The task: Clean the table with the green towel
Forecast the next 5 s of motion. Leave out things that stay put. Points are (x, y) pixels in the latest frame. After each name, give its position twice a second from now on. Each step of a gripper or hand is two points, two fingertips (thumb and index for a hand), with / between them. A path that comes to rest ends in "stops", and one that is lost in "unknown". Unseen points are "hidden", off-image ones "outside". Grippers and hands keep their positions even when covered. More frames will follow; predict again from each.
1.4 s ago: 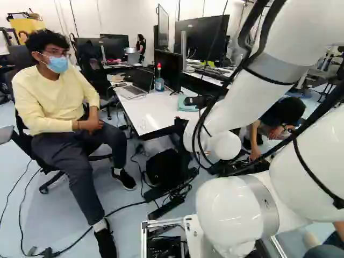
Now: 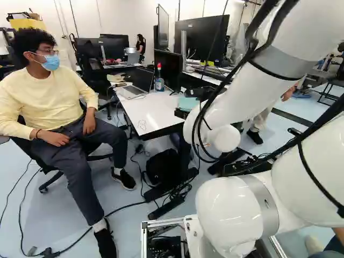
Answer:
black robot gripper: (177, 117)/(201, 120) (178, 110)/(202, 113) (179, 103)/(202, 105) (180, 96)/(203, 97) (181, 93)/(204, 94) (182, 90)/(205, 91) (182, 90)/(205, 91) (182, 90)/(204, 91) (182, 91)/(204, 91) (181, 92)/(204, 92) (181, 96)/(203, 96)
operator's left hand: outside outside outside (327, 197)/(316, 199) (324, 194)/(312, 197) (321, 190)/(309, 196) (321, 190)/(308, 195) stops
operator's right hand: outside outside outside (330, 191)/(327, 189) (325, 189)/(320, 188) (320, 187)/(314, 186) stops

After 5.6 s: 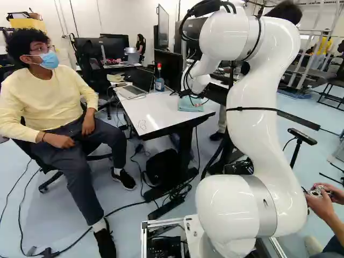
black robot gripper: (181, 98)/(203, 98) (181, 99)/(203, 99) (181, 101)/(203, 101) (181, 102)/(203, 102) (181, 102)/(203, 102) (183, 103)/(200, 103) (185, 104)/(197, 103) (187, 104)/(195, 103) stops
hand of person in yellow on the left: (73, 140)/(73, 145) (82, 145)/(82, 150) (91, 149)/(90, 155) (99, 153)/(97, 160) stops

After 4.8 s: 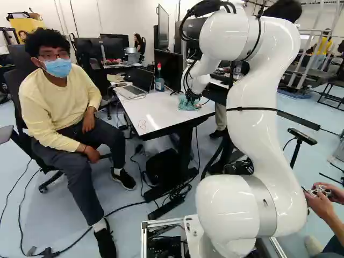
green towel: (189, 103) (189, 103) (189, 102) (189, 100) (189, 99) (188, 98) (186, 97) (184, 96) (181, 94) (179, 93) (176, 91)
black robot gripper: (189, 103)/(193, 103) (189, 103)/(193, 103) (189, 99)/(193, 100) (189, 96)/(193, 96) (189, 94)/(193, 94) (187, 92)/(191, 93) (185, 90)/(189, 91) (182, 89)/(186, 89) (180, 87)/(184, 88) (177, 85)/(182, 86) (174, 83)/(178, 83)

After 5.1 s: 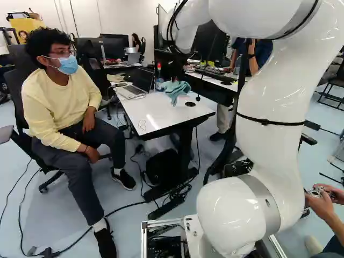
green towel: (175, 90) (171, 91) (166, 92) (161, 92) (157, 93) (154, 94) (150, 95) (146, 96) (141, 97) (139, 98) (138, 103)
black robot gripper: (173, 82)/(177, 83) (169, 83)/(173, 83) (163, 83)/(167, 84) (158, 84)/(162, 84) (153, 84)/(158, 84) (150, 85)/(155, 85) (146, 86)/(151, 87) (141, 88)/(146, 88) (137, 89)/(142, 89) (134, 89)/(140, 89) (134, 95)/(139, 95)
hand of person in yellow on the left: (98, 154)/(97, 160) (98, 154)/(97, 160) (99, 154)/(97, 160) (99, 154)/(97, 160) (99, 154)/(98, 160) outside outside outside outside (5, 92)/(2, 97) (27, 121)/(28, 127)

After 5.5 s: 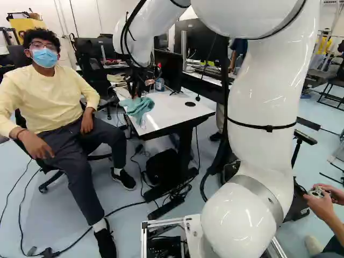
green towel: (138, 108) (136, 111) (136, 116) (136, 119) (137, 120) (138, 120) (138, 120) (138, 120) (138, 121) (138, 122) (139, 123)
black robot gripper: (133, 100)/(138, 100) (132, 104)/(137, 104) (132, 108)/(137, 108) (133, 112)/(138, 112) (135, 113)/(139, 113) (136, 114)/(141, 114) (136, 114)/(141, 114) (136, 114)/(141, 114) (136, 115)/(141, 115) (137, 116)/(142, 116) (138, 117)/(142, 117)
hand of person in yellow on the left: (49, 149)/(54, 157) (43, 159)/(46, 168) (51, 150)/(55, 159) (59, 142)/(66, 150) (63, 144)/(70, 151) (66, 146)/(73, 151) (65, 131)/(71, 133) (63, 114)/(68, 115) (59, 112)/(61, 118) (39, 110)/(42, 111) (19, 107)/(22, 103)

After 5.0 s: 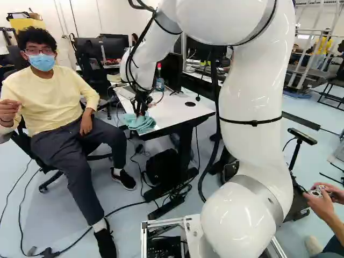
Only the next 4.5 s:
green towel: (139, 123) (140, 124) (140, 125) (145, 126) (149, 126) (150, 121) (146, 119) (138, 119) (134, 123) (138, 128)
black robot gripper: (138, 117)/(142, 117) (138, 118)/(143, 118) (138, 119)/(143, 119) (144, 120)/(149, 120) (148, 120)/(152, 120) (148, 116)/(153, 116) (144, 114)/(148, 114) (136, 114)/(141, 114) (132, 118)/(137, 118) (136, 121)/(141, 121)
hand of person in yellow on the left: (19, 107)/(22, 103) (31, 109)/(39, 106) (66, 145)/(66, 152) (68, 145)/(68, 152) stops

